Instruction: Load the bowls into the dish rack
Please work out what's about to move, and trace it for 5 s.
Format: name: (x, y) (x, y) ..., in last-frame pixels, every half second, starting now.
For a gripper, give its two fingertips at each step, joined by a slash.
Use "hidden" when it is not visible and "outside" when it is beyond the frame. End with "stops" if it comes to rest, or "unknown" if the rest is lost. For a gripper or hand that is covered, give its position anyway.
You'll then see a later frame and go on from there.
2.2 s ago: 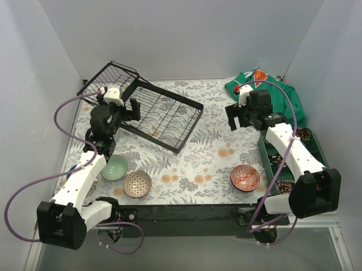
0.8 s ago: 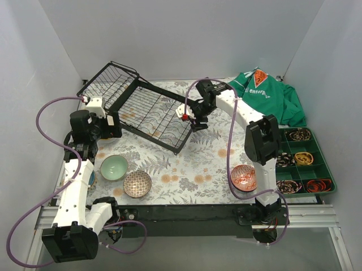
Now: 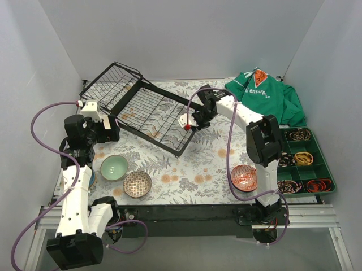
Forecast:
black wire dish rack: (144, 108) (153, 112) (160, 116) (165, 116) (175, 115) (194, 114) (204, 112) (208, 111) stops
robot's left gripper: (98, 128)/(119, 128) (98, 126)/(119, 126) (99, 122)/(121, 123) (100, 120)/(121, 121) (101, 118)/(122, 120) (103, 118)/(123, 120) (103, 118)/(123, 120) (106, 117)/(125, 122) (121, 141)/(132, 159) (141, 163)/(141, 182) (140, 185)/(137, 197)
robot's right gripper: (195, 132)/(193, 129) (198, 137)/(197, 135) (209, 152)/(208, 148) (208, 153)/(207, 150) (208, 159)/(208, 156) (209, 162)/(211, 159) (209, 160)/(210, 158) (208, 157)/(215, 148) (212, 135)/(227, 122) (216, 122)/(233, 112) (220, 123)/(237, 112)

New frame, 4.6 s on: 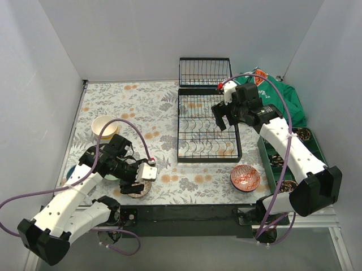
brown lattice-patterned bowl: (137, 184) (137, 184) (137, 184) (141, 181) (148, 171) (150, 167) (149, 168) hidden hidden hidden (215, 123)
robot's left gripper: (143, 179)/(141, 193) (139, 187)/(136, 197) (139, 194)/(136, 204) (146, 192)/(146, 197) (151, 183)/(152, 186) (157, 172)/(158, 173) (147, 176)/(150, 183) (147, 176)/(148, 178) (165, 153)/(166, 154) (214, 122)/(215, 124) (223, 123)/(224, 123)
robot's right gripper: (217, 122)/(233, 112) (222, 124)/(239, 112) (223, 126)/(240, 114) (224, 126)/(240, 114) (224, 126)/(240, 114) (225, 124)/(241, 113) (228, 131)/(244, 119) (229, 133)/(245, 121) (234, 130)/(251, 121) (248, 128)/(268, 122) (253, 129)/(273, 124)

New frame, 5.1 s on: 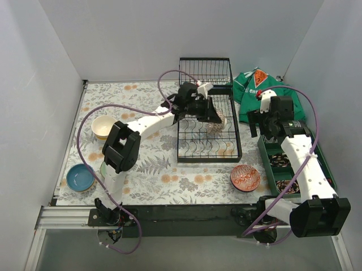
brown lattice-patterned bowl: (215, 123) (231, 117) (231, 121) stops
robot's left gripper: (221, 122)/(223, 122) (233, 115)/(233, 114) (231, 121)/(231, 121) (230, 119)/(231, 118) (230, 118)/(230, 118) (230, 121)/(232, 119) (228, 120)/(230, 120) (228, 122)/(231, 121) (219, 122)/(225, 121) (190, 124)/(198, 129) (131, 172)/(138, 181)
robot's right gripper: (253, 130)/(273, 124) (253, 133)/(273, 128) (253, 136)/(272, 130) stops

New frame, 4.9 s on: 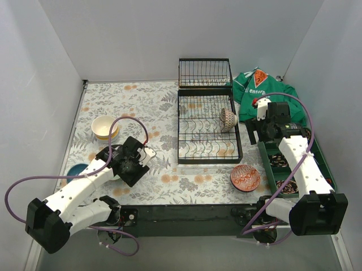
pale green bowl: (114, 168) (114, 168) (115, 167) (120, 160) (163, 129) (198, 118) (211, 117) (217, 118) (218, 119) stops
robot's left gripper: (126, 175)/(134, 183) (120, 176)/(128, 183) (122, 176)/(126, 179) (128, 169)/(129, 171) (169, 134)/(170, 136) (201, 118)/(202, 118) (209, 115)/(209, 114) (215, 114)/(215, 113) (216, 116)/(216, 116) stops
robot's right gripper: (251, 138)/(270, 133) (251, 141)/(270, 135) (250, 142)/(269, 137) (247, 142)/(265, 137) (252, 134)/(272, 128) (258, 136)/(278, 129) (261, 137)/(281, 130) (263, 140)/(282, 133) (265, 139)/(284, 130) (264, 142)/(282, 134) (263, 148)/(281, 140)

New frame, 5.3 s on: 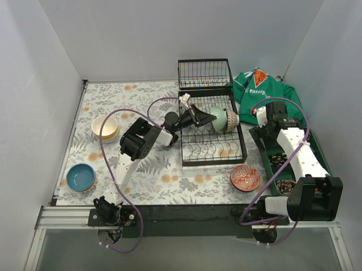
robot's left gripper: (216, 118)/(217, 118) (219, 117)/(219, 117) (217, 118)/(217, 118) (217, 121)/(217, 120) (214, 130)/(216, 128) (180, 115)/(186, 117) (127, 123)/(132, 130) (108, 128)/(113, 133) (107, 132)/(108, 133) stops
robot's right gripper: (263, 149)/(281, 141) (263, 151)/(281, 142) (263, 151)/(281, 142) (263, 153)/(280, 144) (261, 152)/(279, 144) (257, 145)/(275, 138) (247, 134)/(263, 125) (244, 134)/(261, 126) (244, 135)/(261, 126) (243, 135)/(260, 127) (243, 138)/(259, 130)

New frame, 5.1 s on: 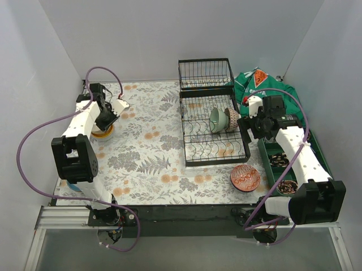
cream bowl: (102, 123) (119, 85) (173, 99) (195, 104) (201, 109) (207, 113) (211, 117) (211, 120) stops
robot's left gripper: (105, 129)/(106, 131) (126, 91)/(127, 93) (183, 111)/(183, 111) (198, 102)/(199, 102) (200, 104)/(200, 103) (208, 111)/(208, 110) (210, 115)/(211, 114) (209, 120)/(210, 119) (204, 123)/(206, 119) (169, 119)/(176, 119) (104, 136)/(119, 141)
robot's right gripper: (243, 138)/(260, 130) (246, 138)/(263, 130) (253, 138)/(271, 130) (258, 140)/(276, 131) (259, 141)/(276, 131) (259, 142)/(276, 132) (260, 144)/(276, 134) (257, 145)/(272, 134) (256, 143)/(271, 132) (253, 142)/(270, 131) (243, 135)/(260, 125)

